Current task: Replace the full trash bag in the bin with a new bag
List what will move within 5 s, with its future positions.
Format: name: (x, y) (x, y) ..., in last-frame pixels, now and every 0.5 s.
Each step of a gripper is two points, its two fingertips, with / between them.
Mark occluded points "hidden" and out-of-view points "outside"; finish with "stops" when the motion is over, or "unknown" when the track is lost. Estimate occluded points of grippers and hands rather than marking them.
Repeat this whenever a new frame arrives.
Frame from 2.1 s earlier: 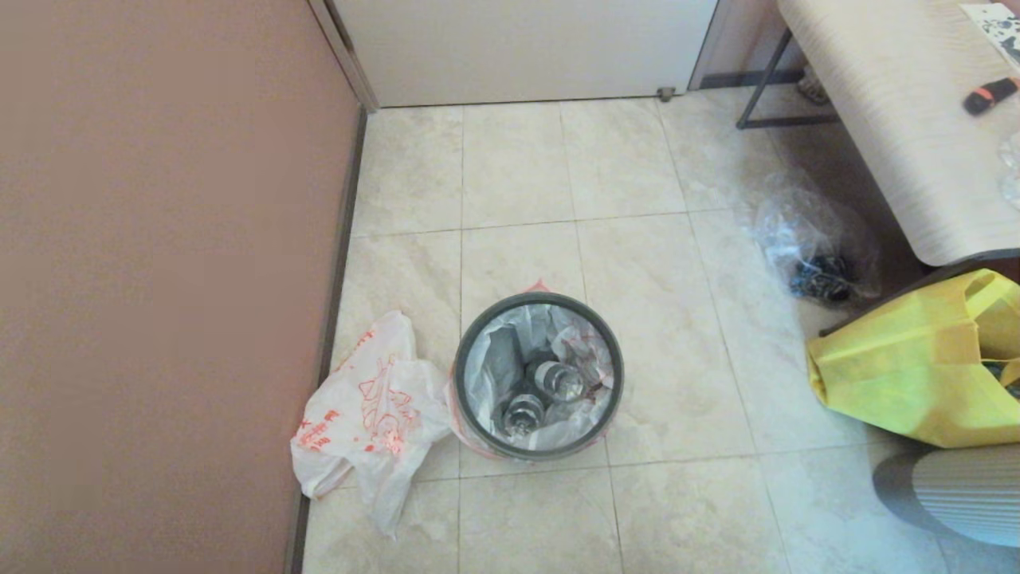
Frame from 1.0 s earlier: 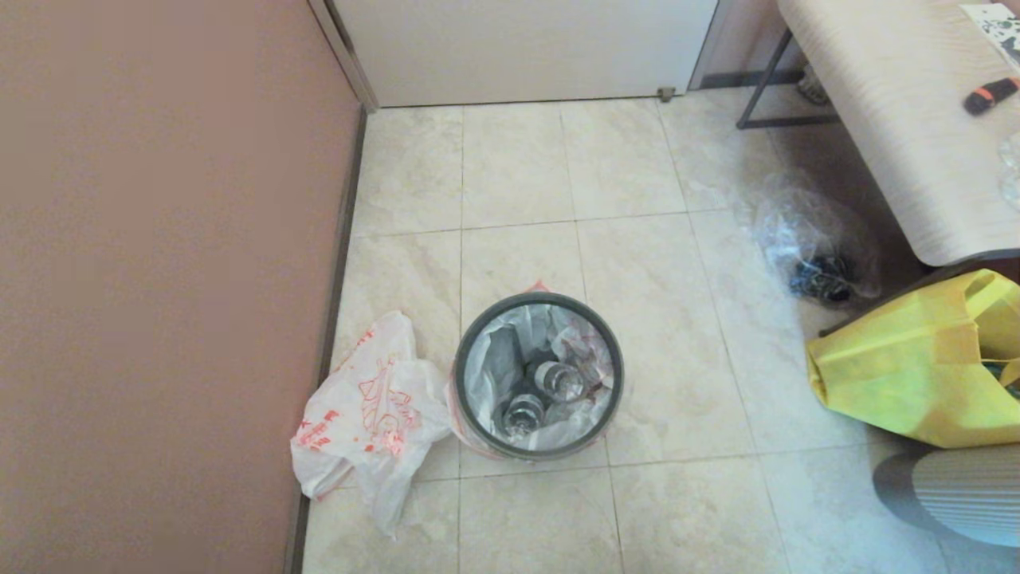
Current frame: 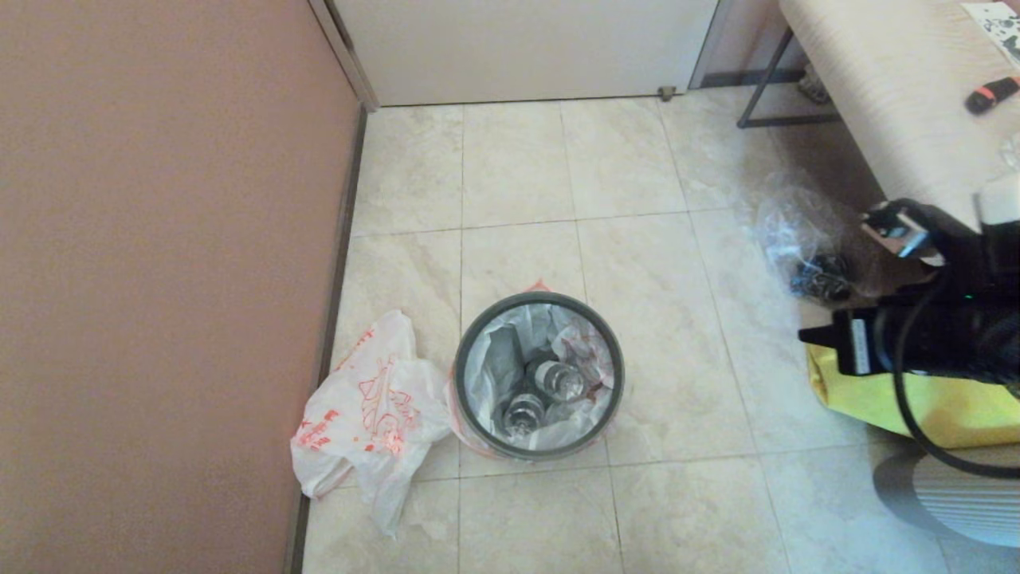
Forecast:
gray bin rim ring: (539, 375) (539, 375) (539, 375) (546, 375) (544, 379) (552, 375) (651, 382) (751, 390) (778, 420) (744, 439) (712, 442)
white trash bag with bottles: (537, 376) (537, 376) (537, 376) (543, 376) (542, 379) (547, 379) (552, 379) stops
black trash bin: (537, 378) (537, 378) (537, 378) (543, 378) (544, 381) (549, 381) (553, 381) stops
robot's right gripper: (805, 330)/(807, 330) (683, 326)/(684, 325) (626, 350)/(651, 344) (627, 346)/(628, 346) (622, 343)/(624, 342) (624, 336)/(626, 336) (680, 329)/(682, 329) (864, 364)/(866, 364) (875, 411)/(877, 411) (816, 424)/(817, 424) (795, 434)/(829, 435)

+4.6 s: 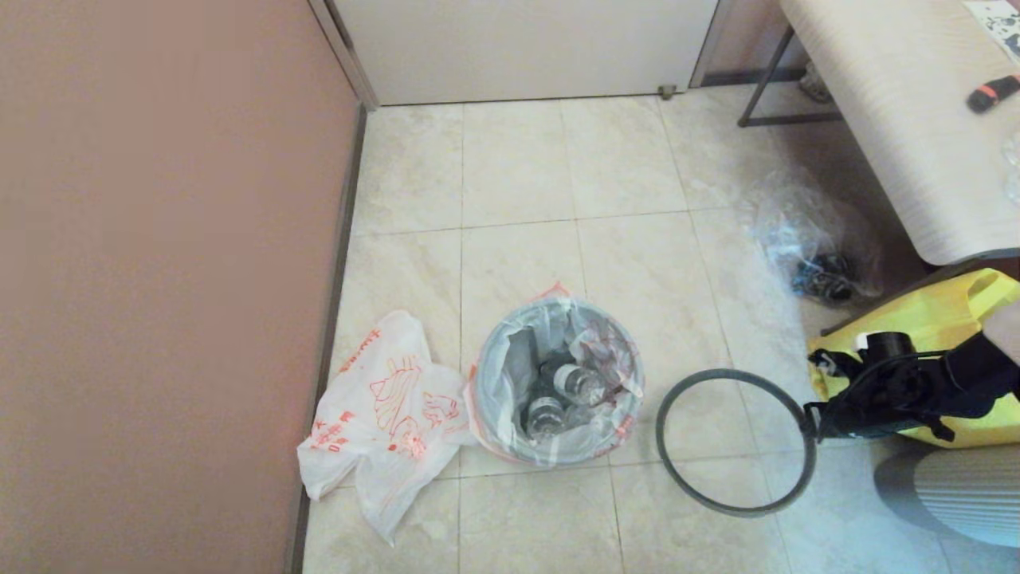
gray bin rim ring: (735, 442) (706, 442) stops
white trash bag with bottles: (558, 379) (558, 379) (558, 379) (558, 379) (558, 379) (557, 379) (545, 379) (539, 379) stops
black trash bin: (559, 381) (559, 381) (559, 381) (559, 381) (559, 381) (559, 381) (547, 381) (540, 381) stops
robot's right gripper: (806, 426)/(814, 426) (792, 431)/(832, 432) (772, 406)/(810, 405) (742, 372)/(744, 372) (681, 355)/(682, 355) (651, 368)/(652, 368) (636, 375)/(662, 374) (624, 375)/(667, 373) (638, 375)/(687, 373) (632, 361)/(681, 365) (617, 367)/(662, 377)

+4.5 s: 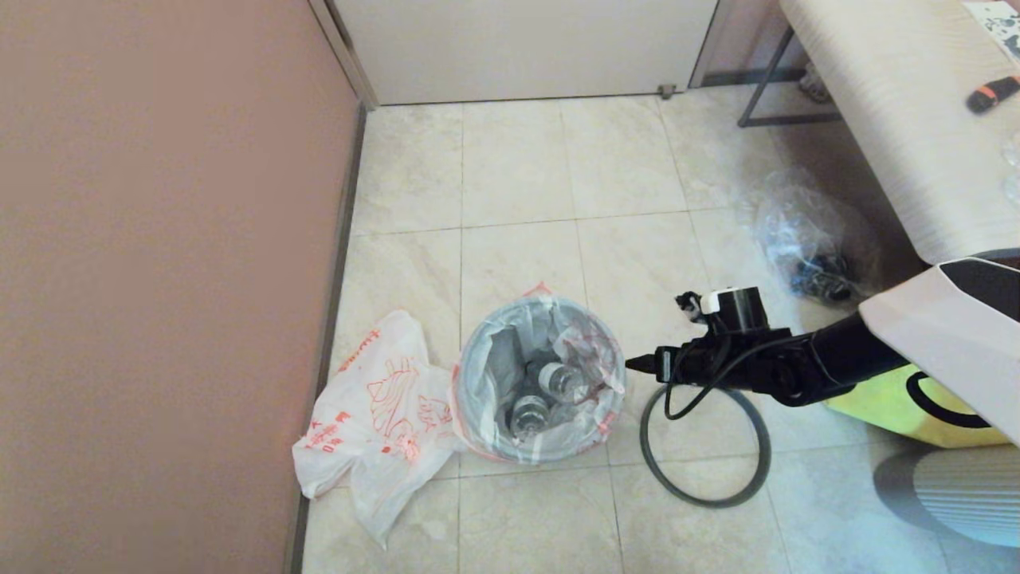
white trash bag with bottles: (539, 379) (532, 381) (526, 382) (521, 383) (519, 382) (518, 381) (517, 381) (518, 381) (522, 381) (525, 377) (525, 373)
black trash bin: (540, 381) (534, 382) (528, 384) (521, 384) (519, 383) (518, 383) (517, 383) (517, 383) (518, 383) (521, 380) (523, 375)
robot's right gripper: (630, 362)/(680, 366) (616, 368)/(662, 378) (607, 380)/(652, 388) (598, 380)/(646, 381) (594, 376)/(645, 368) (597, 375)/(638, 368) (614, 370)/(615, 370) (608, 366)/(609, 366) (611, 345)/(612, 345) (602, 331)/(602, 332) (583, 321)/(584, 321)

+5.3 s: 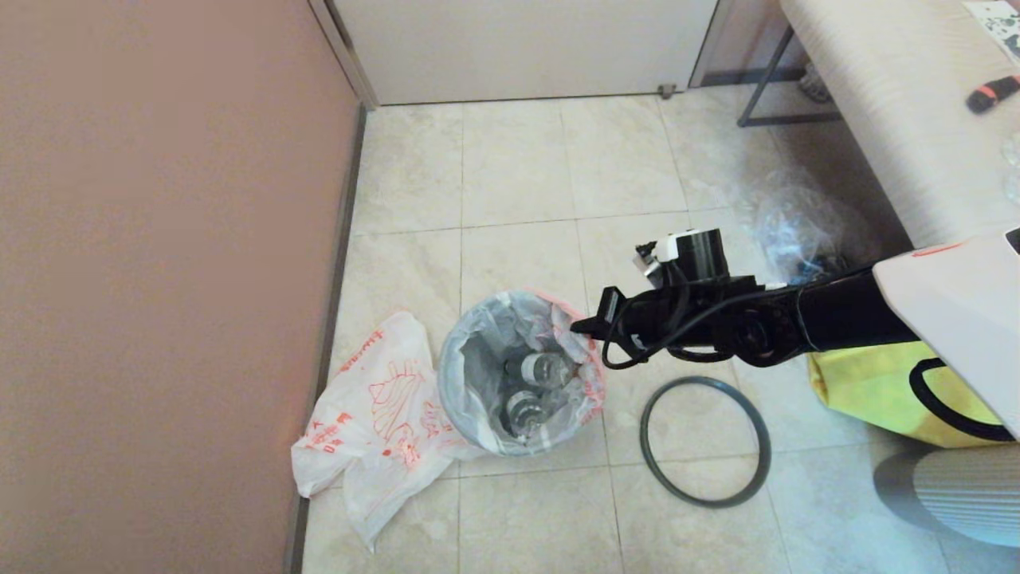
robot's right gripper: (574, 326)/(574, 327) (565, 347)/(566, 347) (553, 357)/(554, 358) (526, 380)/(527, 380) (517, 389)/(518, 389) (514, 409)/(515, 409) (505, 407)/(506, 407) (522, 397)/(523, 397) (529, 361)/(530, 361) (535, 353)/(537, 353) (569, 342)/(570, 342)

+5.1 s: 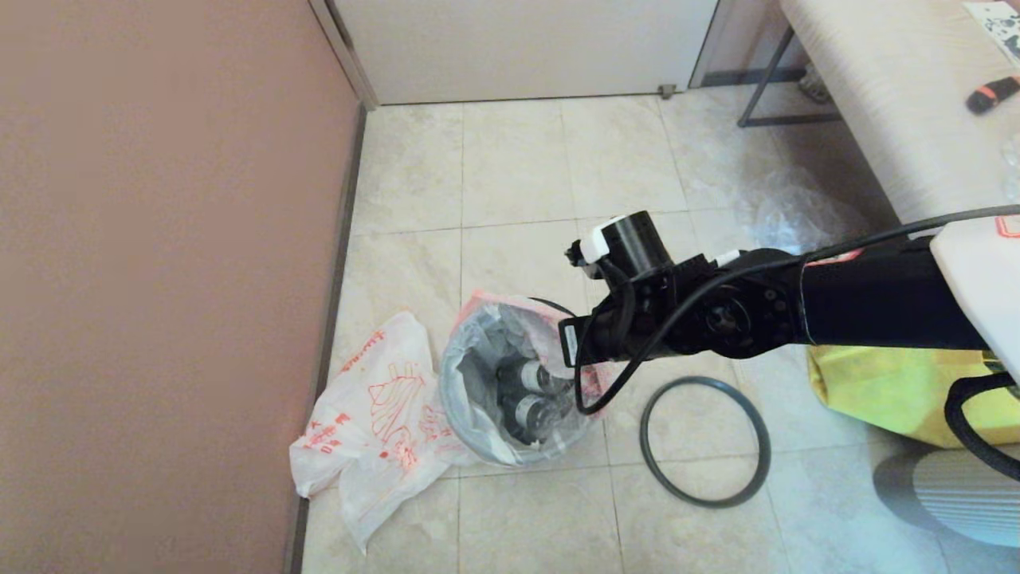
white trash bag with bottles: (523, 379) (521, 379) (521, 379) (519, 380) (518, 381) (509, 383) (503, 387) (504, 391) (505, 395) (527, 379) (597, 252)
robot's right gripper: (578, 339)/(579, 339) (574, 332)/(614, 326) (552, 346)/(604, 328) (558, 351)/(563, 349) (552, 375)/(553, 374) (530, 396)/(531, 395) (516, 415)/(517, 414) (509, 407)/(511, 407) (514, 392)/(515, 392) (533, 366)/(535, 365) (598, 129)/(601, 129)

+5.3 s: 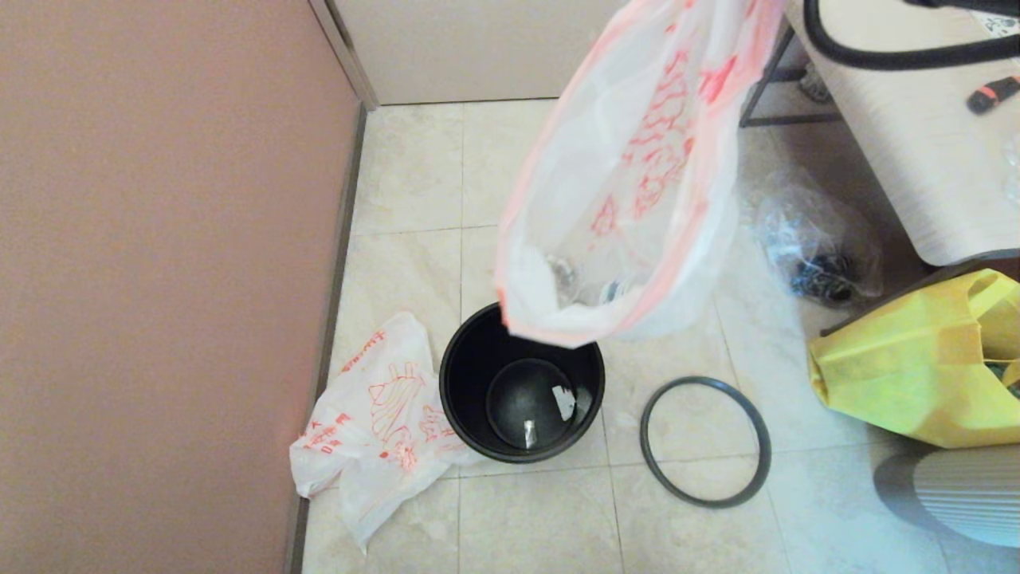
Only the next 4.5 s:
white trash bag with bottles: (634, 183) (764, 105) (741, 240) (714, 313) stops
robot's right gripper: outside outside (810, 161)/(812, 161) (793, 264)/(794, 264) (781, 296)/(816, 292) (768, 297)/(830, 302) (868, 367)/(871, 368) outside outside outside

